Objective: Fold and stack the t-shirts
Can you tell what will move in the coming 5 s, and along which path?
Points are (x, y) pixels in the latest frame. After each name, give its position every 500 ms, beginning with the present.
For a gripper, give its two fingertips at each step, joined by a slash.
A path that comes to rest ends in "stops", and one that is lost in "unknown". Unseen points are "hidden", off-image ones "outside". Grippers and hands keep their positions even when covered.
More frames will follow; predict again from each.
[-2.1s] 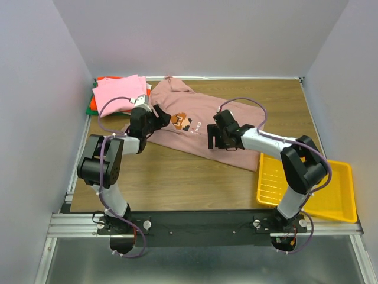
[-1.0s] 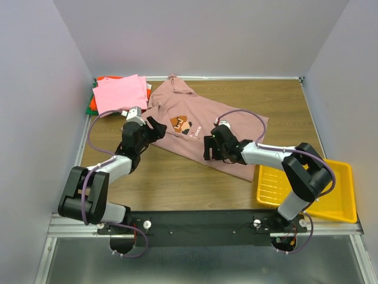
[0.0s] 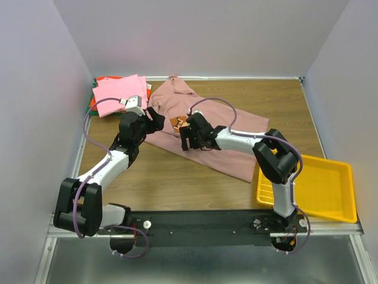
dusty pink printed t-shirt: (202, 129) (202, 130) (204, 134) (204, 137) (204, 138) (203, 138) (203, 138) (194, 149) (186, 160) (182, 164) (185, 164)
robot's left gripper: (151, 120)/(165, 116) (151, 120)/(164, 117) (151, 122)/(164, 119) (146, 127)/(160, 123) (143, 128)/(158, 124) (142, 129)/(157, 124) (141, 129)/(156, 124) (139, 129)/(154, 124) (133, 130)/(149, 123) (128, 133)/(144, 125) (117, 143)/(130, 132)
robot's right gripper: (182, 146)/(198, 143) (181, 151)/(197, 147) (185, 153)/(201, 150) (187, 159)/(203, 155) (163, 150)/(178, 144) (162, 152)/(176, 145) (165, 152)/(177, 147) (163, 172)/(175, 165) (148, 189)/(160, 180) (146, 190)/(161, 179) (188, 160)/(206, 155)

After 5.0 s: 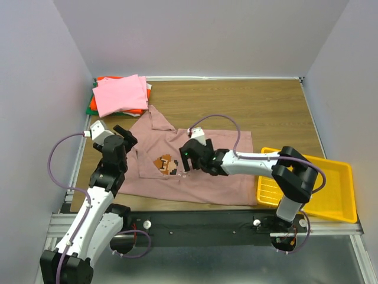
robot's left gripper: (117, 142)/(130, 132) (127, 150)/(139, 140) (133, 170)/(144, 161) (135, 173)/(144, 166) (140, 172)/(147, 167) (143, 172)/(145, 170) (145, 170)/(145, 170) (147, 164)/(147, 164) (154, 156)/(154, 156) (161, 151)/(161, 151) (160, 149)/(162, 149)
robot's right gripper: (186, 163)/(204, 157) (205, 133)/(223, 133) (212, 128)/(229, 129) (213, 129)/(230, 130) (214, 128)/(232, 130) (215, 128)/(233, 130) stops

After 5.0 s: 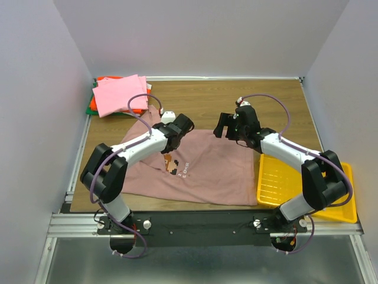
robot's left gripper: (159, 148)/(163, 148) (151, 151)/(161, 151) (151, 152)/(160, 152) (151, 153)/(159, 153) (156, 156)/(156, 156) (159, 154)/(159, 154) (164, 151)/(164, 151) (167, 149)/(167, 149) (170, 149)/(170, 149) (163, 137)/(182, 137) (159, 116)/(177, 113)
robot's right gripper: (215, 131)/(232, 133) (214, 132)/(231, 134) (214, 132)/(231, 134) (214, 132)/(231, 134) (214, 132)/(231, 134) (214, 132)/(231, 134) (214, 132)/(231, 134) (214, 133)/(231, 135) (214, 135)/(231, 136) (214, 138)/(231, 139) (229, 131)/(247, 135)

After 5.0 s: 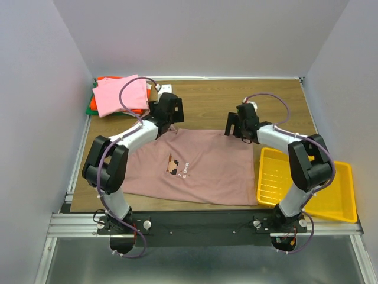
robot's left gripper: (161, 117)/(179, 114) (149, 115)/(166, 112) (144, 125)/(160, 122) (144, 128)/(157, 126) (148, 125)/(157, 123) (152, 126)/(157, 125) (156, 127)/(156, 127) (154, 128)/(157, 127) (150, 129)/(157, 128) (154, 129)/(156, 129) (155, 126)/(155, 126)
robot's right gripper: (227, 131)/(245, 134) (240, 130)/(256, 134) (246, 132)/(253, 133) (248, 132)/(250, 133) stops

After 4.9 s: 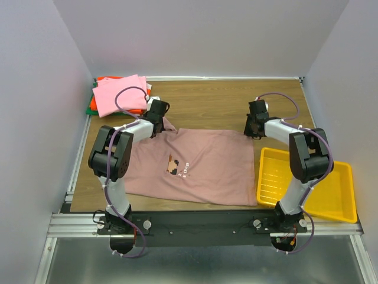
dusty pink printed t-shirt: (186, 164) (186, 164) (185, 164) (185, 164) (185, 164) (185, 164) (185, 164) (185, 164) (184, 167) (184, 170) (183, 172)
robot's left gripper: (155, 128)/(155, 128) (154, 121)/(154, 121) (151, 130)/(151, 130) (147, 133)/(147, 133) (149, 128)/(154, 127) (150, 135)/(156, 133) (152, 137)/(154, 137) (152, 136)/(152, 136) (147, 137)/(147, 137) (139, 142)/(139, 142) (134, 144)/(134, 144)
robot's right gripper: (247, 134)/(248, 134) (248, 133)/(248, 133) (250, 138)/(250, 138) (252, 146)/(252, 146) (251, 147)/(251, 147) (251, 147)/(251, 147) (251, 147)/(251, 147) (251, 147)/(251, 147) (251, 151)/(251, 151) (253, 153)/(253, 153) (251, 154)/(251, 154)

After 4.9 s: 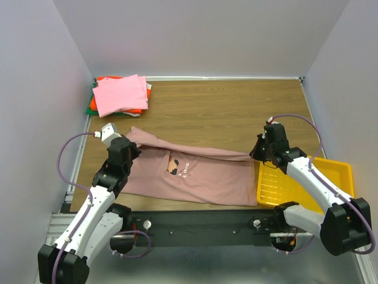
dusty pink printed t-shirt: (183, 172) (183, 172) (183, 173) (183, 173) (184, 168) (186, 157) (188, 153) stops
robot's left gripper: (134, 143)/(134, 143) (133, 146)/(133, 146) (131, 156)/(142, 145) (144, 147)/(162, 139) (161, 149)/(178, 145) (169, 138)/(186, 134) (162, 132)/(179, 129) (157, 138)/(176, 137) (153, 147)/(169, 144) (157, 152)/(167, 151) (160, 152)/(160, 152)
robot's right gripper: (251, 154)/(251, 154) (251, 156)/(251, 156) (249, 154)/(258, 157) (239, 155)/(248, 157) (230, 155)/(241, 157) (230, 137)/(242, 140) (228, 129)/(242, 131) (230, 130)/(245, 132) (231, 135)/(245, 137) stops

